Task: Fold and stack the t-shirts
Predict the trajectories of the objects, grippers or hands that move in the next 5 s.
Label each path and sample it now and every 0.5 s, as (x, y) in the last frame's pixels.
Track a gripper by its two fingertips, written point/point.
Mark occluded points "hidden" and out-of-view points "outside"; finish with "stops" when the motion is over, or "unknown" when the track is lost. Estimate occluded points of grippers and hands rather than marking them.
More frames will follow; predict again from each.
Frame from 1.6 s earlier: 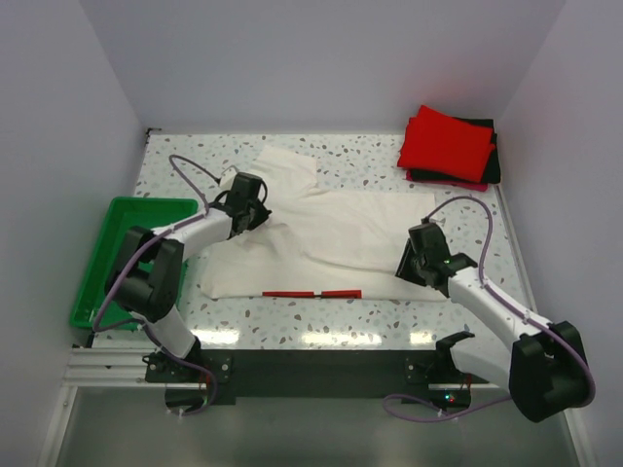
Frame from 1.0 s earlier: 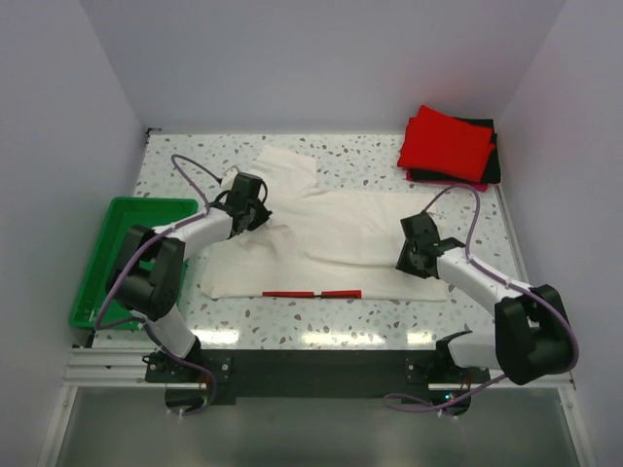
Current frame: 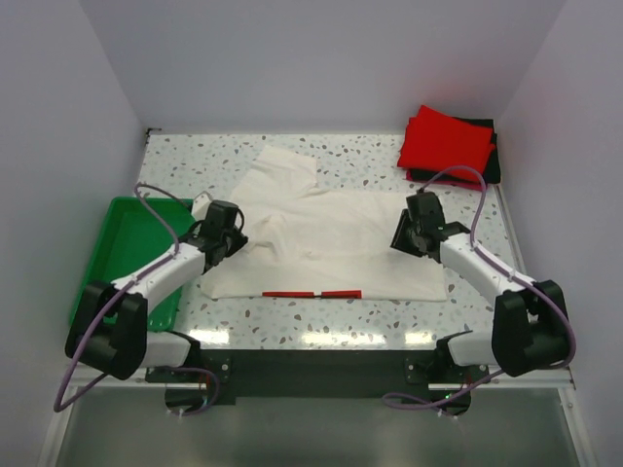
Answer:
robot's left gripper: (236, 241)/(241, 237) (240, 239)/(250, 233) (240, 225)/(246, 220) (241, 223)/(243, 221) (242, 223)/(243, 221) (242, 222)/(242, 222) (241, 208)/(242, 208) (233, 209)/(246, 198) (246, 154)/(265, 146) (254, 153)/(273, 149) (269, 151)/(274, 150)
robot's right gripper: (393, 244)/(403, 247) (356, 228)/(369, 230) (297, 222)/(309, 220) (278, 218)/(290, 216) (277, 217)/(282, 216) (286, 221)/(287, 221) (291, 210)/(291, 210) (296, 208)/(304, 208) (346, 192)/(359, 195) (348, 195)/(362, 198) (364, 191)/(377, 194)

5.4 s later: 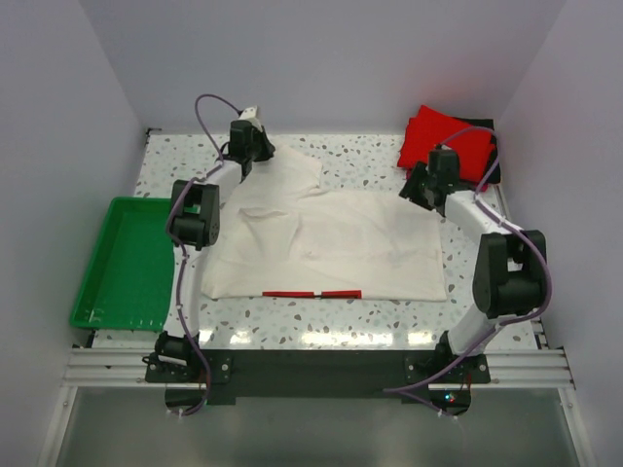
white t-shirt with red print: (318, 238) (317, 236) (317, 236) (317, 235) (314, 223) (314, 220) (314, 223) (314, 231) (315, 238) stops
robot's left gripper: (273, 147)/(273, 147) (268, 135)/(268, 135) (270, 132)/(270, 132) (271, 132)/(271, 132) (266, 107)/(266, 107) (260, 122)/(260, 122) (248, 128)/(248, 128) (233, 166)/(233, 166) (220, 182)/(220, 182) (216, 210)/(216, 210) (216, 233)/(216, 233)
robot's right gripper: (402, 193)/(415, 199) (428, 197)/(440, 205) (428, 189)/(439, 196) (431, 193)/(434, 195) (433, 191)/(433, 191) (443, 182)/(443, 182) (443, 196)/(443, 196) (443, 213)/(443, 213) (442, 222)/(442, 222) (442, 231)/(442, 231) (439, 240)/(442, 243)

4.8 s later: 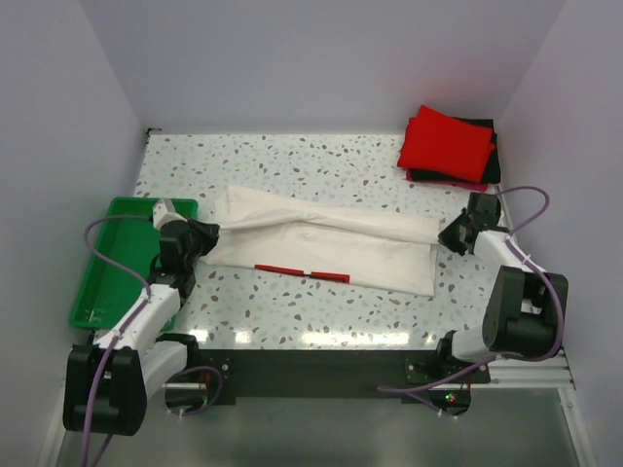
robot's left gripper: (216, 225)/(216, 225) (215, 238)/(219, 234) (235, 225)/(242, 220) (249, 204)/(261, 197) (252, 207)/(267, 201) (255, 212)/(268, 207) (263, 211)/(263, 211) (262, 218)/(262, 218) (259, 236)/(259, 236) (260, 254)/(260, 254) (259, 256)/(259, 256)
robot's right gripper: (441, 240)/(441, 240) (431, 225)/(442, 234) (348, 209)/(362, 211) (333, 216)/(346, 217) (332, 229)/(344, 230) (331, 227)/(343, 227) (331, 227)/(343, 227) (333, 225)/(345, 225) (347, 218)/(360, 219) (359, 220)/(373, 222) (392, 230)/(406, 234)

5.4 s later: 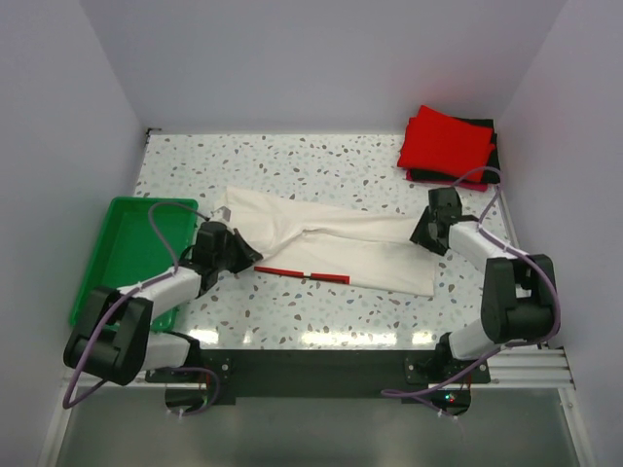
robot's left gripper: (261, 256)/(261, 256) (266, 245)/(266, 245) (269, 234)/(269, 234) (268, 233)/(268, 233) (259, 225)/(259, 225) (257, 232)/(260, 230) (249, 232)/(257, 227) (266, 234)/(267, 233) (283, 247)/(284, 247) (268, 232)/(268, 232) (271, 256)/(271, 256)
robot's right gripper: (416, 241)/(430, 248) (424, 248)/(431, 253) (426, 241)/(440, 251) (430, 244)/(432, 245) (439, 233)/(439, 233) (433, 257)/(435, 259) (415, 235)/(427, 242) (393, 222)/(407, 226) (393, 223)/(407, 227) (390, 225)/(404, 228) (390, 229)/(404, 232)

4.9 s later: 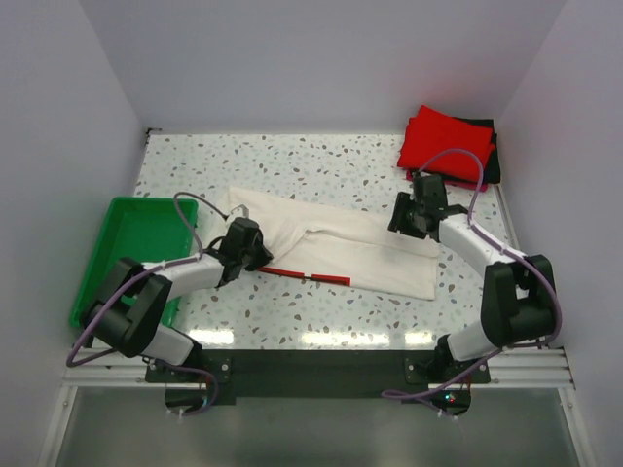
white t-shirt with red print: (318, 244) (318, 244) (318, 241) (316, 230) (316, 225) (315, 226) (307, 224) (297, 224) (291, 227) stops
robot's left gripper: (271, 256)/(271, 256) (264, 231)/(267, 230) (263, 219)/(266, 217) (281, 170)/(289, 166) (297, 153)/(310, 146) (281, 143)/(295, 136) (260, 176)/(275, 166) (237, 212)/(251, 202) (230, 273)/(243, 265) (239, 296)/(250, 290) (245, 308)/(255, 303)
robot's right gripper: (390, 227)/(404, 231) (394, 233)/(408, 236) (392, 244)/(406, 249) (349, 280)/(361, 285) (298, 261)/(311, 264) (334, 264)/(357, 260) (329, 288)/(351, 282) (283, 302)/(306, 299) (324, 307)/(345, 305) (323, 316)/(337, 315) (341, 313)/(341, 313)

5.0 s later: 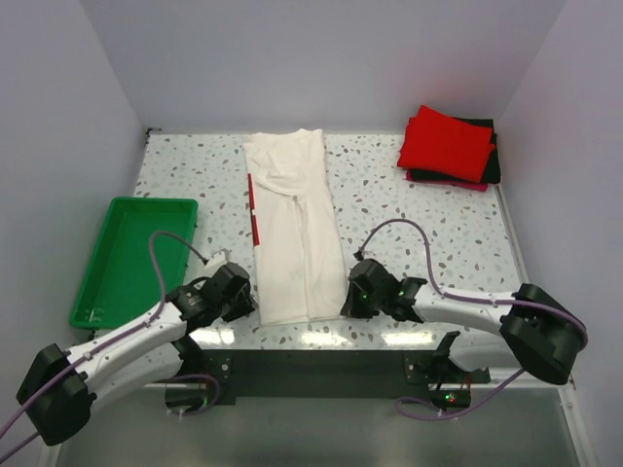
white t-shirt with red print: (294, 229) (297, 232) (297, 232) (298, 238) (296, 224) (294, 208) (293, 201) stops
robot's left gripper: (246, 309)/(255, 305) (260, 318)/(270, 314) (277, 327)/(277, 327) (270, 336)/(270, 336) (268, 287)/(268, 287) (267, 232)/(267, 232) (261, 214)/(261, 214) (250, 211)/(263, 203) (271, 195)/(271, 195) (272, 203)/(272, 203) (268, 200)/(268, 200)
robot's right gripper: (342, 312)/(342, 312) (344, 317)/(352, 317) (342, 317)/(352, 317) (353, 325)/(353, 325) (334, 280)/(334, 280) (325, 223)/(325, 223) (326, 204)/(326, 204) (320, 195)/(334, 197) (310, 200)/(322, 200) (315, 197)/(323, 199) (320, 197)/(328, 200)

